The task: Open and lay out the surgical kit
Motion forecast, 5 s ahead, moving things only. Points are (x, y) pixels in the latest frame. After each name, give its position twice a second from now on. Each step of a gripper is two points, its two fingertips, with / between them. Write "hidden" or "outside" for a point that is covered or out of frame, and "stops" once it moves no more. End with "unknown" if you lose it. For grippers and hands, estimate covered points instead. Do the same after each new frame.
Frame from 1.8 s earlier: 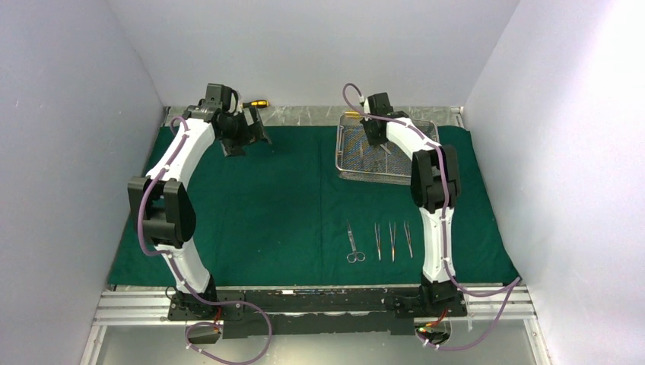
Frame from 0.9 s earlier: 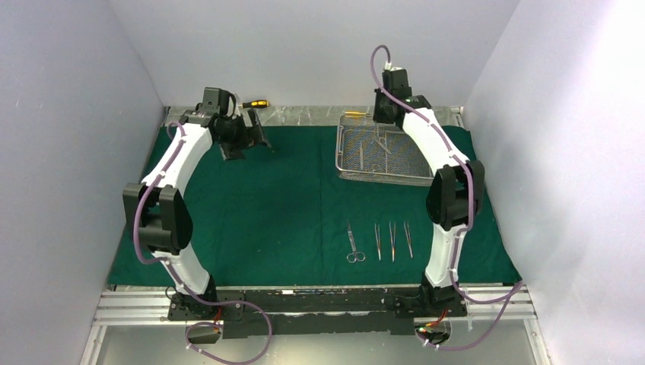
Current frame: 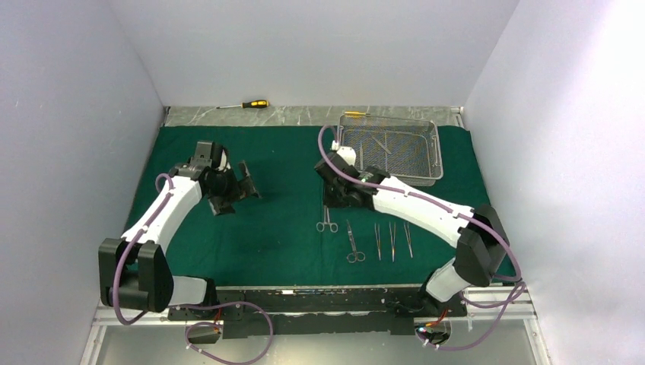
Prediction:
steel ring-handled needle holder: (326, 215) (324, 227) (322, 238) (321, 249) stops
robot's left gripper: (235, 210)/(259, 196) (232, 213)/(256, 200) (231, 217)/(256, 203) (229, 216)/(255, 203) (230, 198)/(256, 185) (237, 172)/(262, 159) (239, 172)/(263, 159) (239, 170)/(262, 157) stops
robot's right gripper: (327, 200)/(329, 200) (324, 224)/(325, 224) (323, 236)/(324, 237) (317, 231)/(327, 231) (359, 166)/(371, 169) (367, 156)/(377, 156) (372, 168)/(381, 167) (379, 167)/(386, 167) (395, 163)/(395, 163) (397, 153)/(401, 157) (377, 165)/(383, 170)

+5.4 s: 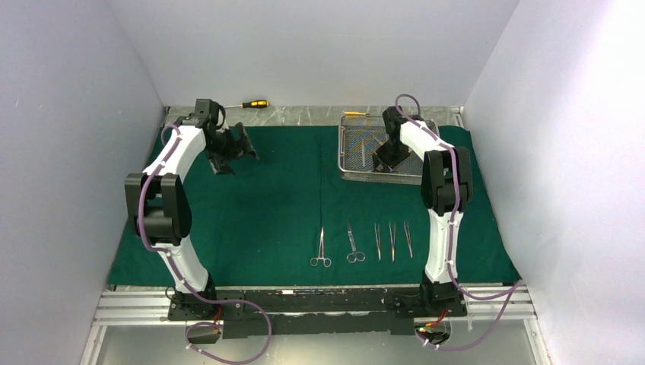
steel ring-handled hemostat forceps: (382, 168) (381, 167) (381, 166) (381, 165) (380, 165) (379, 164) (379, 164) (379, 164) (379, 164) (378, 162) (380, 155)
robot's left gripper: (235, 172)/(257, 158) (234, 172)/(256, 158) (237, 171)/(259, 156) (240, 168)/(261, 154) (240, 169)/(261, 154) (242, 168)/(262, 154) (255, 161)/(273, 148) (262, 160)/(280, 148) (262, 161)/(280, 148) (262, 161)/(280, 148) (266, 157)/(284, 145)
robot's right gripper: (376, 169)/(381, 174) (379, 172)/(380, 172) (380, 156)/(380, 156) (376, 156)/(380, 160) (372, 164)/(375, 167) (375, 166)/(375, 166) (377, 156)/(377, 156) (374, 157)/(378, 161) (372, 168)/(374, 170) (373, 168)/(373, 168) (374, 157)/(374, 157)

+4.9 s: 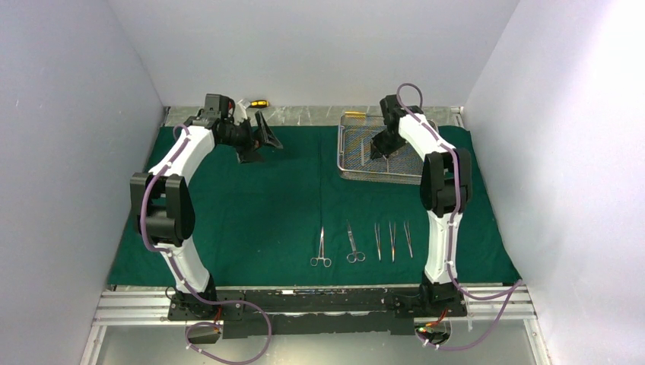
steel ring-handled hemostat forceps: (380, 156) (379, 151) (366, 151) (340, 162) (336, 163) (337, 158) (316, 149) (311, 150) (309, 148) (310, 120) (301, 108)
robot's left gripper: (264, 159)/(282, 147) (280, 152)/(297, 141) (309, 156)/(324, 149) (325, 165)/(335, 162) (327, 170)/(330, 169) (327, 168)/(327, 168) (300, 160)/(300, 160) (287, 162)/(287, 162) (287, 164)/(287, 164) (273, 138)/(289, 149) (275, 113)/(291, 96)
robot's right gripper: (374, 158)/(374, 158) (371, 150)/(371, 150) (360, 149)/(360, 149) (336, 163)/(336, 163) (330, 165)/(330, 165) (328, 153)/(333, 158) (333, 124)/(347, 127) (316, 139)/(321, 133) (316, 138)/(316, 136) (320, 118)/(320, 118) (306, 99)/(306, 99)

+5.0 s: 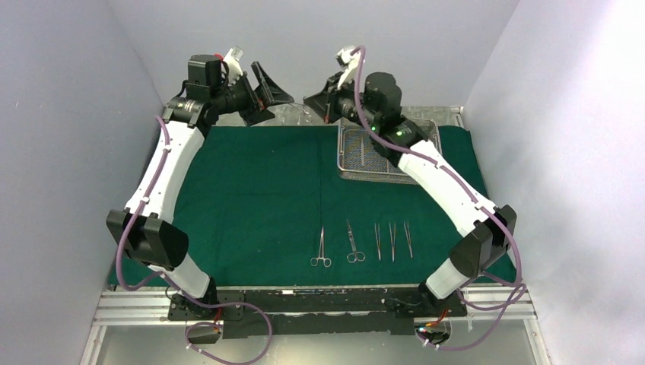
steel ring-handled hemostat forceps: (301, 108) (298, 110) (294, 112) (288, 150) (282, 210) (285, 246) (293, 246) stops
robot's left gripper: (274, 114)/(291, 98) (285, 110)/(289, 94) (288, 101)/(289, 98) (283, 120)/(283, 120) (284, 203)/(284, 203) (284, 234)/(284, 234) (293, 234)/(293, 234) (295, 233)/(295, 233) (292, 236)/(297, 235) (293, 214)/(303, 213) (269, 174)/(279, 171)
robot's right gripper: (308, 98)/(308, 98) (305, 98)/(305, 98) (299, 103)/(299, 102) (293, 117)/(311, 109) (341, 130)/(358, 132) (359, 161)/(375, 166) (364, 162)/(380, 168) (368, 166)/(383, 173) (368, 166)/(384, 172) (368, 163)/(384, 169) (361, 152)/(371, 153)

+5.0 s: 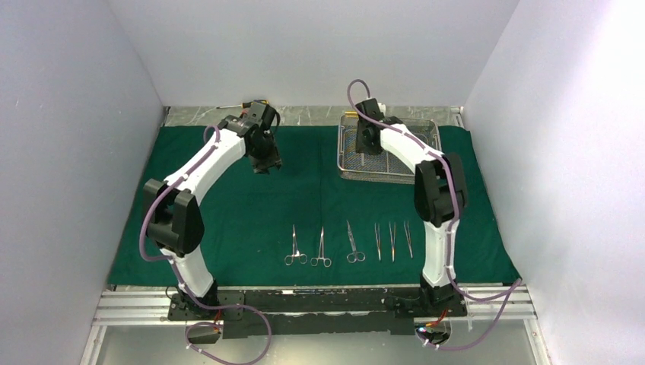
robot's left gripper: (270, 172)/(279, 169) (272, 169)/(280, 166) (273, 168)/(281, 164) (271, 167)/(279, 163) (277, 161)/(286, 157) (279, 161)/(288, 158) (277, 163)/(287, 159) (280, 162)/(291, 157) (285, 157)/(302, 149) stops

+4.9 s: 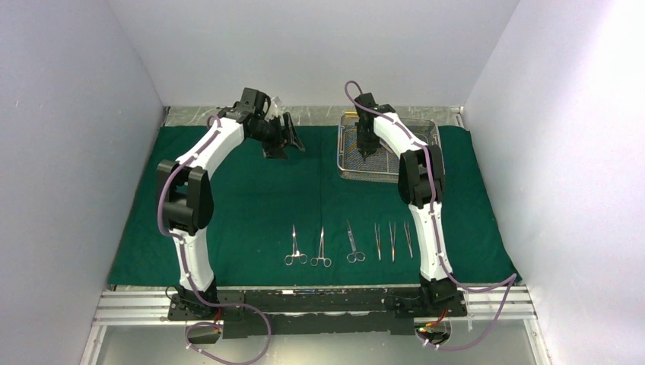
flat steel scalpel handle: (365, 150) (369, 143) (365, 136) (343, 138) (329, 144) (314, 159) (279, 215) (270, 243) stops
robot's left gripper: (288, 157)/(304, 149) (302, 145)/(316, 135) (316, 138)/(326, 125) (325, 136)/(332, 123) (328, 138)/(331, 133) (320, 146)/(320, 146) (278, 212)/(278, 212) (273, 232)/(273, 232) (272, 235)/(274, 234) (260, 224)/(272, 222) (264, 179)/(283, 176)
robot's right gripper: (365, 156)/(367, 156) (370, 145)/(371, 145) (366, 139)/(368, 140) (345, 145)/(347, 145) (330, 149)/(331, 149) (318, 151)/(332, 151) (335, 151)/(345, 154) (339, 167)/(350, 170) (342, 164)/(352, 167) (358, 156)/(369, 159) (377, 142)/(388, 141)

